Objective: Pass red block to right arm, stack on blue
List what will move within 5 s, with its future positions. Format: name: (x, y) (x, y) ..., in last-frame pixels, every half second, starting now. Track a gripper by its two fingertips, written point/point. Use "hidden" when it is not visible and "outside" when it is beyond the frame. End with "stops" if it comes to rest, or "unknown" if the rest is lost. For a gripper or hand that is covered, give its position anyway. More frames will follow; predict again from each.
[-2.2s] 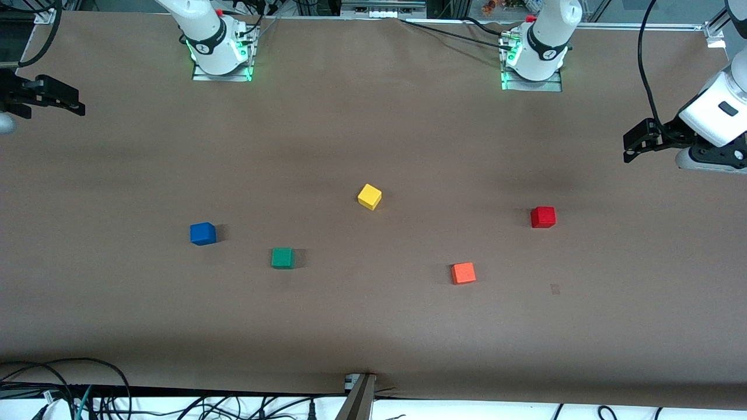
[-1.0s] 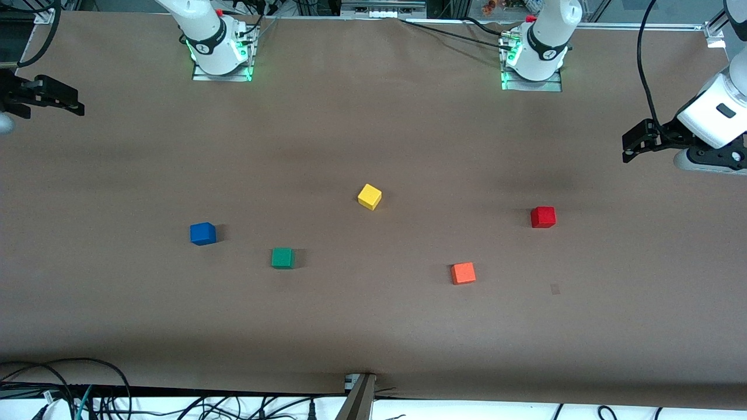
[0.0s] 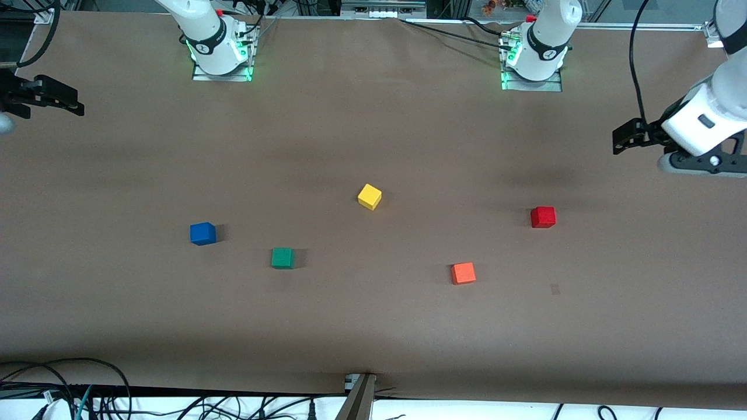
red block: (543, 217) (543, 217) (543, 217) (543, 217) (543, 217) (543, 217) (543, 217) (539, 220) (507, 219) (470, 206) (429, 186)
robot's left gripper: (616, 150)/(663, 153) (589, 175)/(630, 177) (561, 201)/(598, 202) (540, 208)/(573, 210) (531, 216)/(562, 218) (529, 218)/(552, 219) (534, 219)/(552, 222) (528, 219)/(546, 227) (502, 217)/(515, 231) (464, 200)/(471, 219) (414, 178)/(416, 201)
robot's right gripper: (31, 113)/(80, 111) (31, 113)/(80, 111) (31, 114)/(80, 111) (31, 114)/(80, 111) (26, 113)/(74, 111) (26, 115)/(75, 114) (29, 120)/(78, 118) (40, 129)/(87, 126) (52, 136)/(97, 133) (55, 138)/(99, 135) (82, 144)/(121, 139)

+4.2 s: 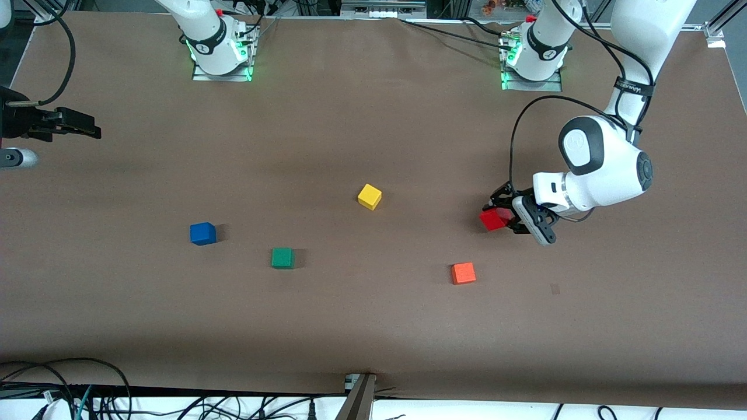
red block: (495, 218) (454, 198) (414, 178) (378, 163) (363, 167) (347, 170) (332, 176) (326, 180) (326, 181) (322, 185) (300, 195)
robot's left gripper: (485, 210)/(496, 226) (446, 192)/(451, 213) (394, 167)/(395, 190) (369, 153)/(368, 176) (350, 153)/(349, 177) (334, 158)/(333, 182) (322, 168)/(322, 192) (316, 170)/(317, 195) (316, 172)/(317, 196) (315, 171)/(316, 198) (325, 169)/(327, 212)
robot's right gripper: (53, 137)/(98, 134) (57, 139)/(101, 136) (120, 153)/(150, 145) (202, 178)/(212, 170) (274, 197)/(273, 192) (310, 200)/(309, 195) (316, 180)/(317, 173) (321, 175)/(324, 166) (325, 174)/(327, 169) (324, 176)/(325, 170) (311, 185)/(312, 179)

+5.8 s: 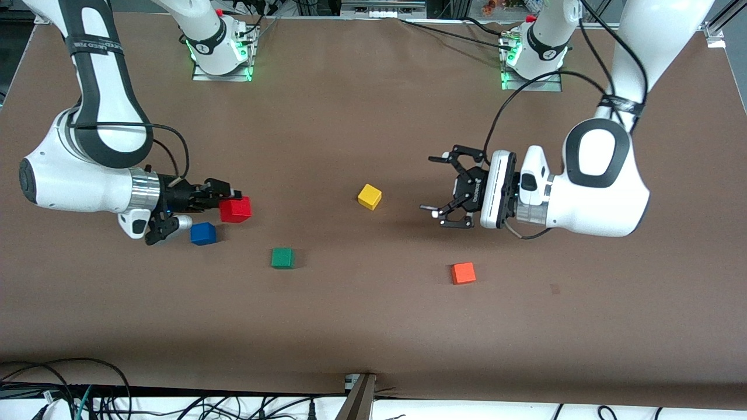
red block: (235, 209) (192, 217) (182, 219) (186, 221) (194, 226) stops
robot's left gripper: (427, 161)/(419, 205) (467, 143)/(464, 184) (507, 126)/(525, 161) (547, 137)/(582, 161) (561, 141)/(608, 157) (615, 152)/(665, 158) (623, 138)/(673, 142) (634, 140)/(683, 142) stops
robot's right gripper: (229, 203)/(241, 196) (179, 212)/(196, 205) (172, 214)/(191, 209) (176, 216)/(195, 212) (182, 219)/(201, 216) (184, 220)/(203, 216) (184, 221)/(202, 218) (184, 222)/(202, 219) (165, 218)/(198, 212) (110, 189)/(149, 182) (78, 163)/(121, 157)

